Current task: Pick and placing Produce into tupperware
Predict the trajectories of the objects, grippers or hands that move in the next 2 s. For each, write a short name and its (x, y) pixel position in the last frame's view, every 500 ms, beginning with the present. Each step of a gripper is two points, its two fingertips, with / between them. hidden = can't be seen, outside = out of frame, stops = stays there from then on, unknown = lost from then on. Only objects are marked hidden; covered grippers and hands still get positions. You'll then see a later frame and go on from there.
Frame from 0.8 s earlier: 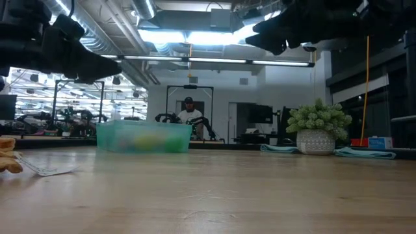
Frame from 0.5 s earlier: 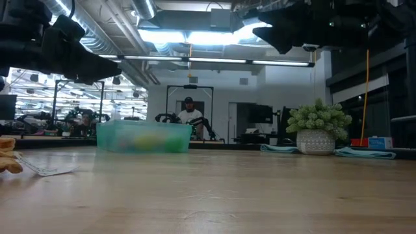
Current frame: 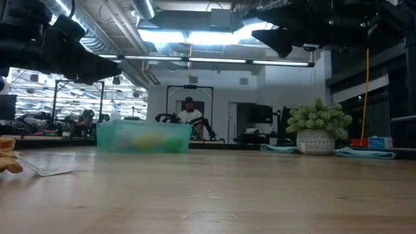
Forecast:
robot's right gripper: (258, 15)/(252, 32) outside/(293, 19) (360, 0)/(328, 22) (366, 8)/(335, 26) (366, 7)/(335, 27)

